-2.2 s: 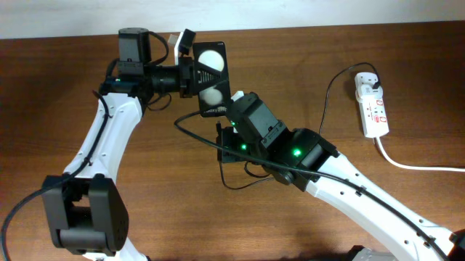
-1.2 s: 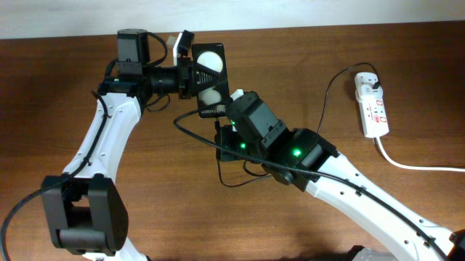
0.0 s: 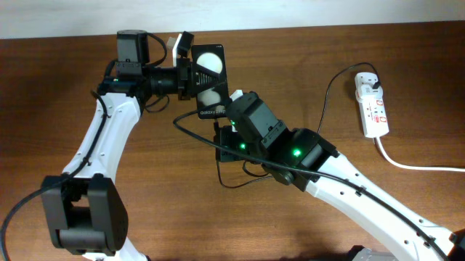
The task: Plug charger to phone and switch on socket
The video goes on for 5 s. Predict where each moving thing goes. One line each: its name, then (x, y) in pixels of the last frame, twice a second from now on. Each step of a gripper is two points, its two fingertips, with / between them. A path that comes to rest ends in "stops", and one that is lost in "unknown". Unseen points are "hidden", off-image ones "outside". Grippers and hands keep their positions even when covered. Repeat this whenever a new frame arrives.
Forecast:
black Galaxy phone: (211, 81) (211, 82) (209, 83) (208, 83) (209, 84) (205, 91) (221, 106) (235, 117) (232, 122) (226, 121) (226, 121)
black charger cable: (291, 141) (291, 141) (290, 141) (289, 141) (291, 141) (292, 144) (297, 149) (304, 153) stops
robot's left gripper: (223, 79)/(223, 79) (225, 80)/(225, 79) (223, 81)/(223, 81) (221, 81)/(221, 81) (221, 81)/(221, 81) (217, 91)/(217, 90) (232, 99)/(232, 99) (241, 119)/(242, 119) (241, 124)/(243, 123) (228, 122)/(251, 115) (225, 122)/(248, 122)
robot's right gripper: (217, 139)/(217, 139) (216, 139)/(216, 139) (218, 139)/(219, 139) (213, 134)/(213, 134) (215, 135)/(222, 134) (207, 140)/(208, 140) (297, 162)/(338, 154) (320, 187)/(364, 177) stops

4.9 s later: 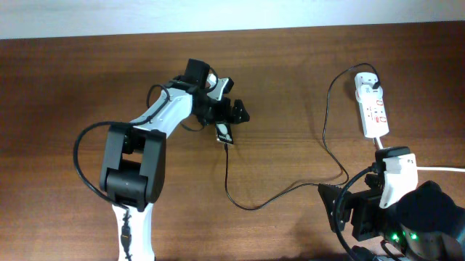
black Galaxy phone: (225, 121) (234, 120) stops
robot's left gripper: (225, 122)/(249, 120) (197, 134)/(226, 129) (94, 134)/(141, 123) outside/(109, 260) outside outside (104, 167)/(143, 159) (117, 169)/(153, 162) stops
robot's right gripper: (320, 187)/(364, 177) (320, 187)/(364, 177) (316, 177)/(360, 168) (291, 152)/(335, 147) (283, 133)/(324, 146) (339, 128)/(374, 154) (341, 140)/(379, 163) (362, 141)/(372, 149) (387, 107)/(387, 107) (389, 103)/(389, 103) (381, 99)/(381, 99)

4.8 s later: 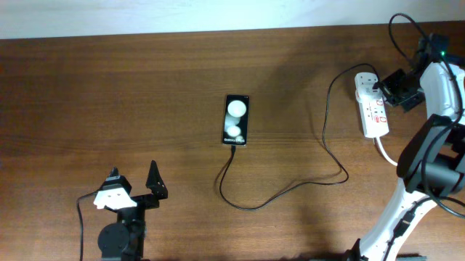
robot's right gripper: (386, 99)/(386, 99) (377, 101)/(377, 102) (383, 115)/(383, 115) (362, 118)/(402, 139) (311, 114)/(354, 119) (356, 128)/(407, 136) (379, 149)/(434, 158) (399, 198)/(457, 206) (413, 258)/outside outside (392, 207)/(442, 196)

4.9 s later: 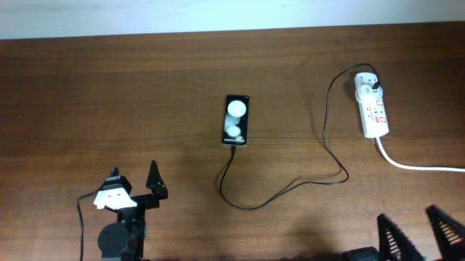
robot's right gripper: (379, 216)/(426, 208) outside outside outside (374, 156)/(427, 156) (332, 150)/(372, 149) (329, 154)/(366, 154) stops

